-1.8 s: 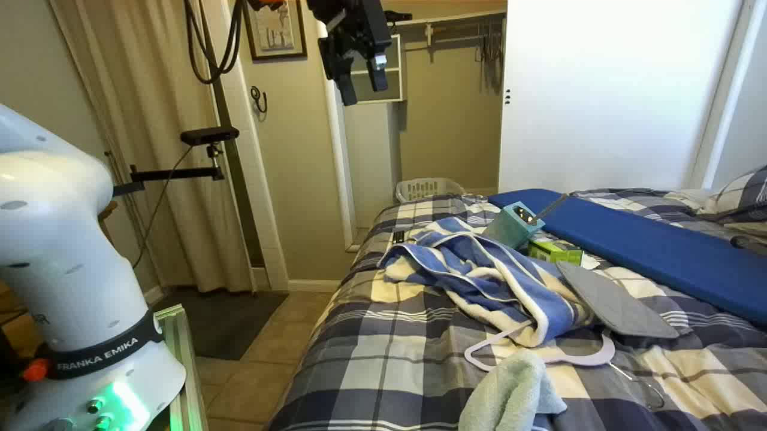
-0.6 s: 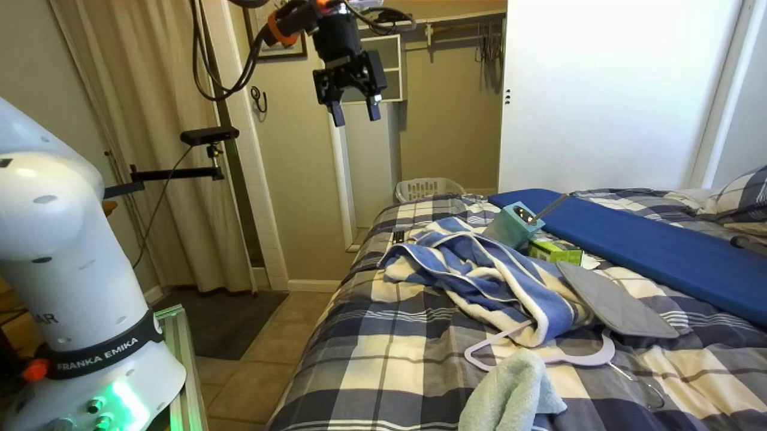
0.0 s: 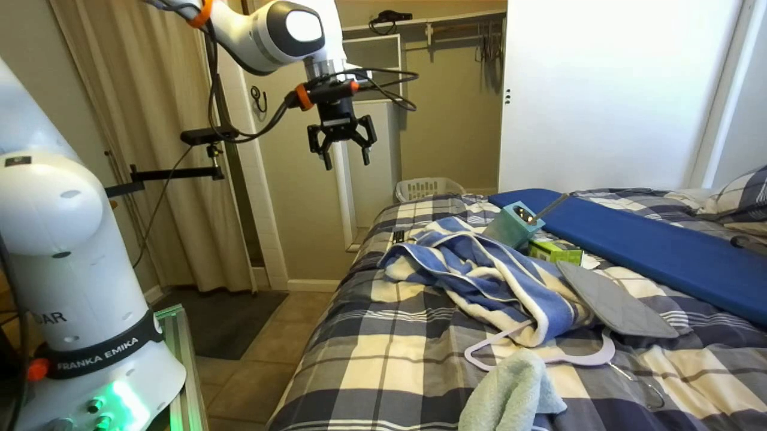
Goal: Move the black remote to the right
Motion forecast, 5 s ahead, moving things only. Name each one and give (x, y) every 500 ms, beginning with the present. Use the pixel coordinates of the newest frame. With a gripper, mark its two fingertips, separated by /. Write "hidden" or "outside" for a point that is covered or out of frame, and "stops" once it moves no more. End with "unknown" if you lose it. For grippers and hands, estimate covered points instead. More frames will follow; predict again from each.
gripper: (367, 164)/(333, 169) (365, 175)/(334, 186) (376, 177)/(347, 189) (376, 177)/(347, 189) (381, 186)/(353, 196) (394, 201)/(367, 207) (393, 217)/(369, 220) (402, 227)/(378, 230) (403, 226)/(379, 229) (403, 228)/(380, 231) (404, 235)/(381, 238)

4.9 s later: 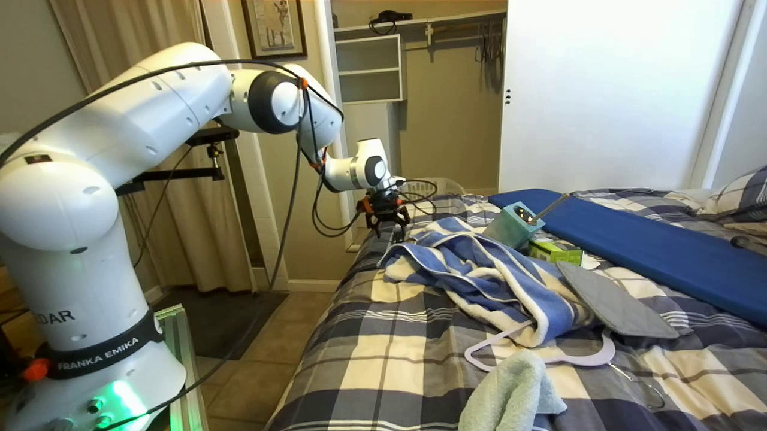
black remote: (397, 239) (397, 239) (397, 239) (396, 240) (389, 240) (389, 243) (396, 248) (404, 253) (415, 286) (428, 333) (430, 349)
gripper: (404, 234)/(381, 237) (407, 239)/(384, 242) (409, 243)/(389, 246) (403, 246)/(391, 248) (399, 246)/(387, 247) (385, 233)/(373, 233) (385, 236)/(374, 236) (399, 249)/(390, 248) (404, 285)/(401, 280) (400, 352)/(405, 341) (420, 333)/(423, 318)

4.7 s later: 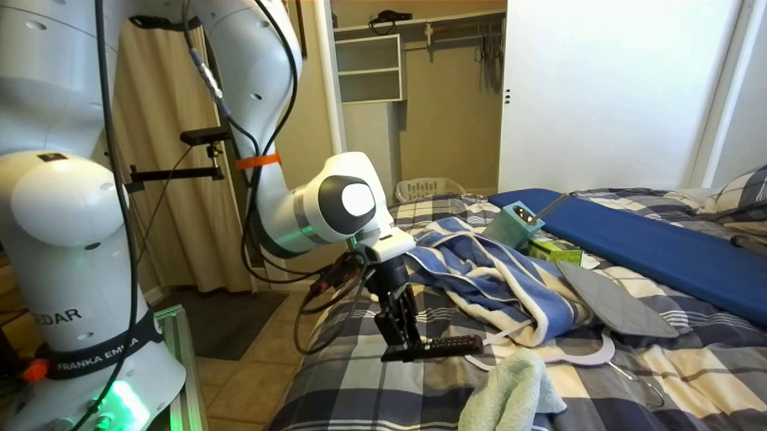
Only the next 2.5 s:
gripper: (409, 358)/(415, 344) (411, 329)/(414, 315) (398, 347)/(400, 332) (404, 353)/(407, 331) (363, 331)/(367, 308) (325, 307)/(335, 299)

